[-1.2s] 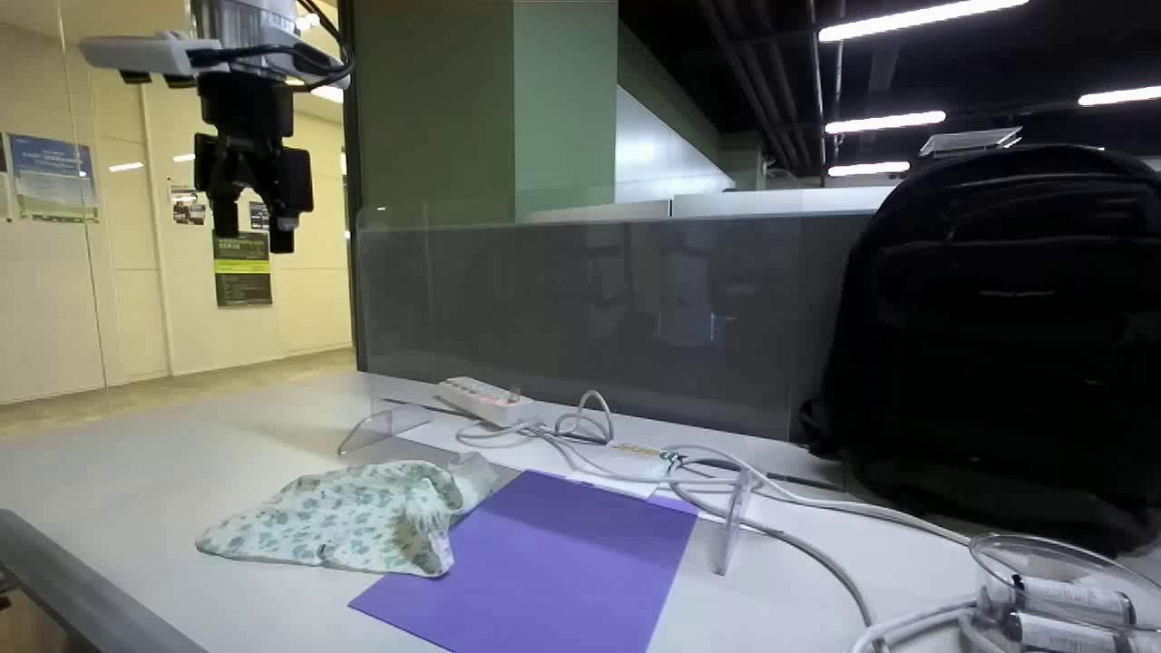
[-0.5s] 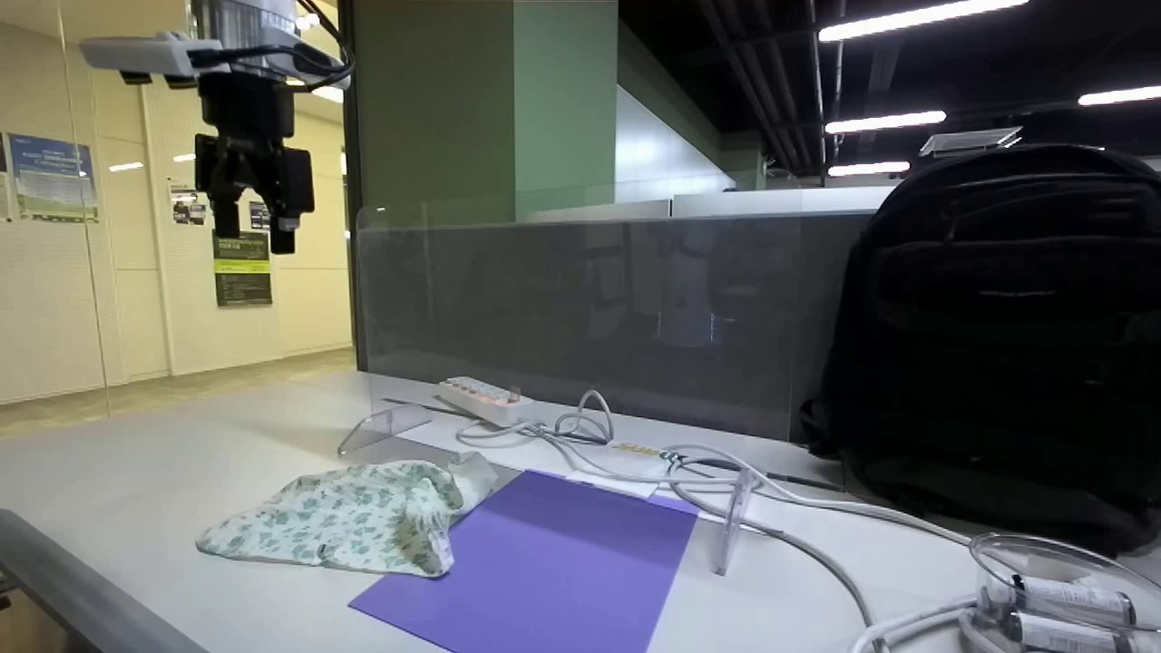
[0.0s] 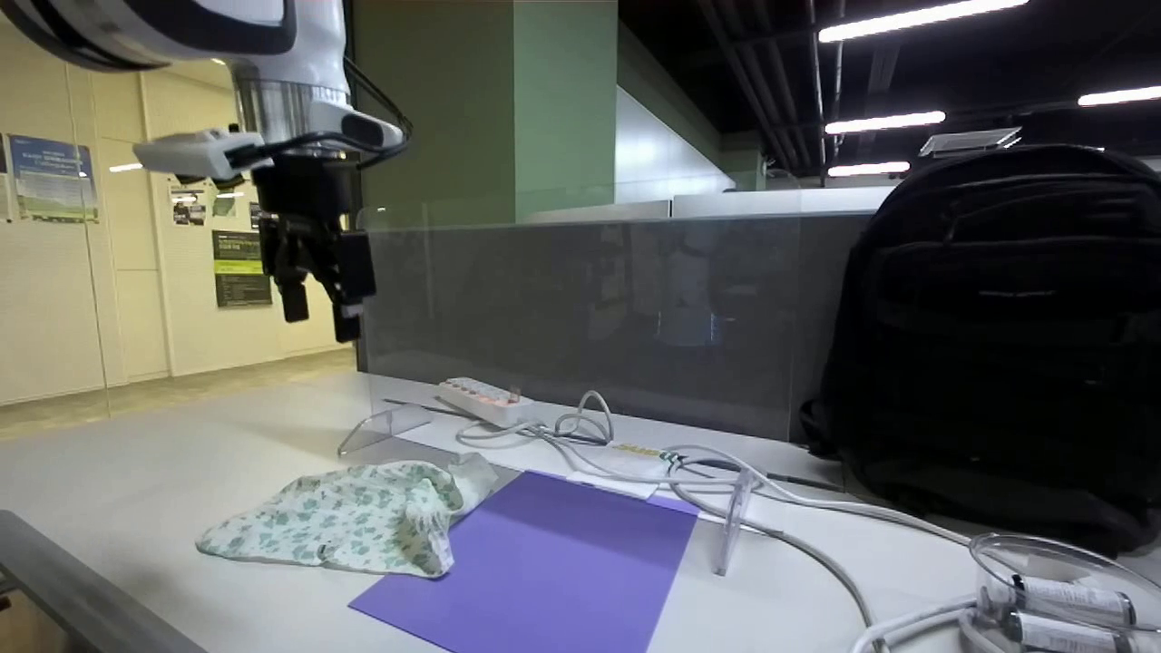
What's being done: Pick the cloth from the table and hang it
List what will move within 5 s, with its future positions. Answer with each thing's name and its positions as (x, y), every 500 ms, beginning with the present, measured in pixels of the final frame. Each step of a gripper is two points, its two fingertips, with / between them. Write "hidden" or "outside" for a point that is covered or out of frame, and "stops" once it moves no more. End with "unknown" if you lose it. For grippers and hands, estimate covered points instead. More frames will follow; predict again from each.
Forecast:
white cloth with green pattern: (357, 517) (357, 517) (357, 517) (357, 517) (357, 517) (357, 517) (357, 517) (362, 512) (384, 487) (406, 463) (430, 437)
gripper: (348, 336)/(299, 320) (406, 410)/(348, 387) (420, 433)/(357, 411) (446, 491)/(385, 459) (449, 498)/(388, 466) (454, 485)/(385, 463) (452, 501)/(381, 483) (451, 537)/(401, 525) (436, 542)/(423, 538) (448, 434)/(447, 434) (454, 295)/(452, 295)

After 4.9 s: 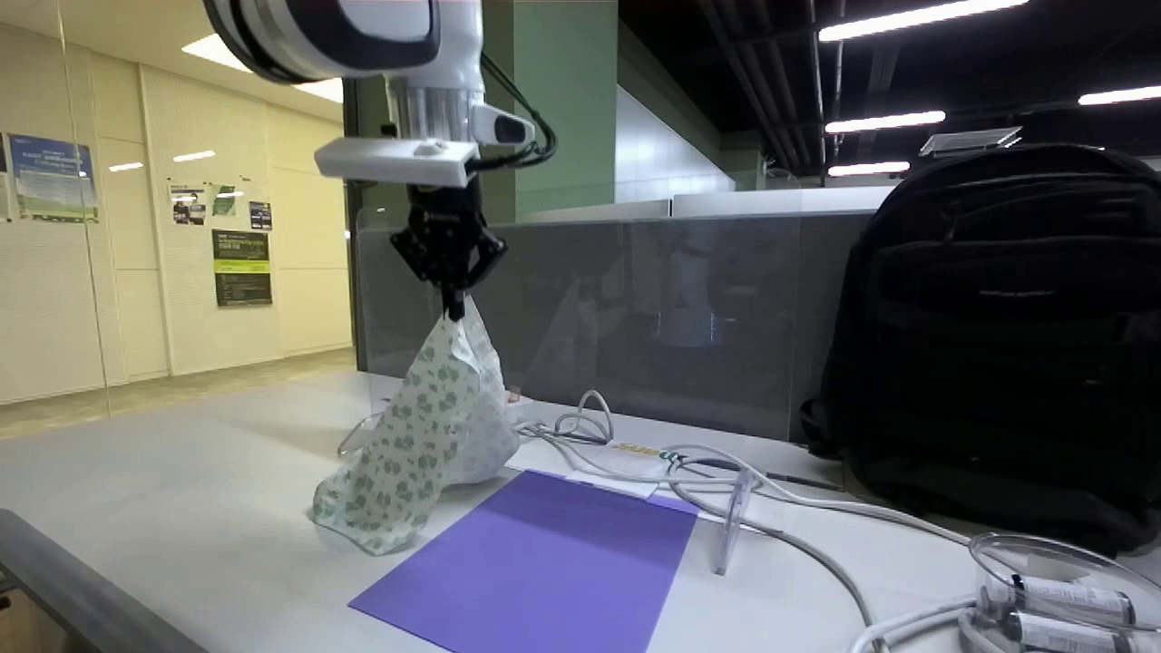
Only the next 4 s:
white cloth with green pattern: (423, 444) (450, 416) (479, 335) (506, 250) (549, 228) (584, 249) (580, 253) (570, 256) (561, 258)
gripper: (456, 317)/(455, 317) (463, 284)/(462, 284) (483, 192)/(482, 192) (536, 99)/(535, 99) (612, 87)/(611, 87) (587, 154)/(586, 154) (587, 213)/(586, 213) (572, 221)/(559, 216) (570, 145)/(544, 141)

